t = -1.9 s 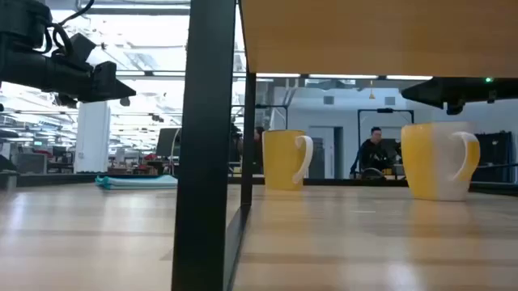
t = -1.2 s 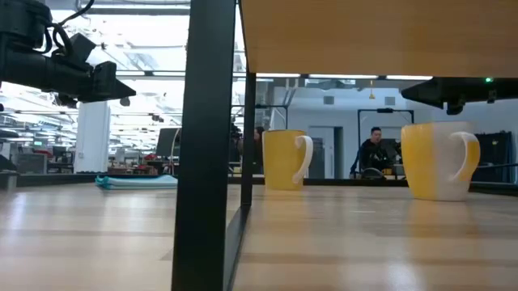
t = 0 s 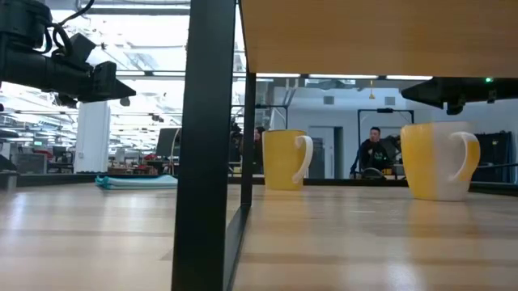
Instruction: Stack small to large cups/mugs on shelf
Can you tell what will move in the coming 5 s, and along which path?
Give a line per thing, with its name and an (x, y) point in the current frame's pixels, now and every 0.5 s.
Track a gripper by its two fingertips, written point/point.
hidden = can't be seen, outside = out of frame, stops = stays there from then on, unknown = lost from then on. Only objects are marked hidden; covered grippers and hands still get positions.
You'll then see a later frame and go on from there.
robot's left gripper: (124, 97)/(133, 95) (118, 96)/(128, 97) (118, 96)/(128, 97) (117, 96)/(128, 97) (119, 96)/(129, 96) (130, 58)/(136, 51) (155, 23)/(158, 15) (198, 17)/(201, 2) (133, 32)/(138, 18) (69, 15)/outside outside

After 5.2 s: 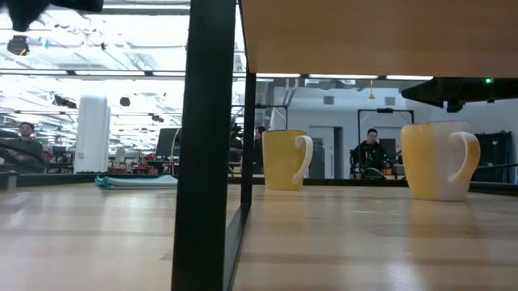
robot's left gripper: (24, 32)/(4, 17) (23, 34)/(1, 20) (42, 41)/(15, 24) outside outside outside outside outside outside outside outside

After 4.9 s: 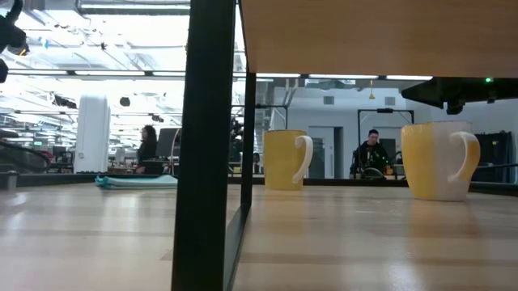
robot's left gripper: outside outside (186, 3)/(186, 3) outside outside outside outside outside outside outside outside

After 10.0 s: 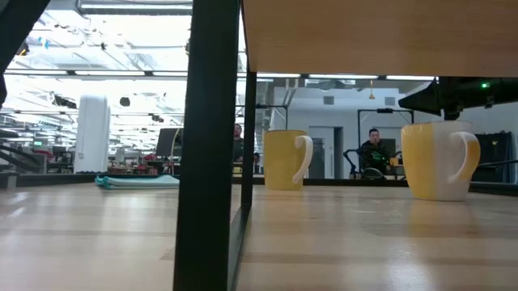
robot's left gripper: outside outside outside outside outside (129, 41)/(129, 20) (125, 76)/(131, 61) (121, 93)/(132, 79) stops
robot's right gripper: (388, 106)/(390, 108) (388, 106)/(390, 108) (388, 106)/(390, 108) (388, 106)/(390, 108) (388, 106)/(390, 108) (388, 106)/(390, 108) (388, 105)/(390, 109) (388, 105)/(390, 109) (388, 104)/(390, 110) (389, 84)/(389, 89) (399, 29)/(398, 35)

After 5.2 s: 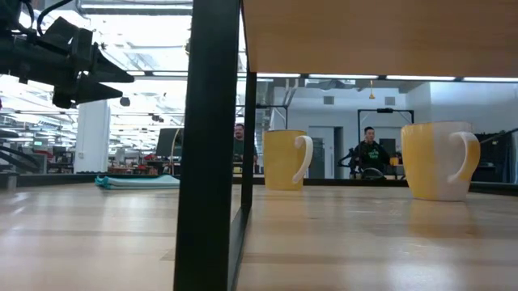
yellow and white two-tone mug: (439, 161) (439, 161) (439, 161) (439, 161) (439, 161) (439, 161) (439, 161) (439, 161) (439, 161) (429, 132) (420, 103)
robot's right gripper: (397, 42)/(397, 46) (383, 52)/(384, 58) (382, 51)/(384, 60) (384, 50)/(386, 65) (402, 71)/(401, 82) (414, 83)/(403, 92) (404, 105)/(394, 111) (405, 132)/(396, 136) (417, 155)/(409, 157) (413, 163)/(411, 163) (407, 153)/(406, 153)

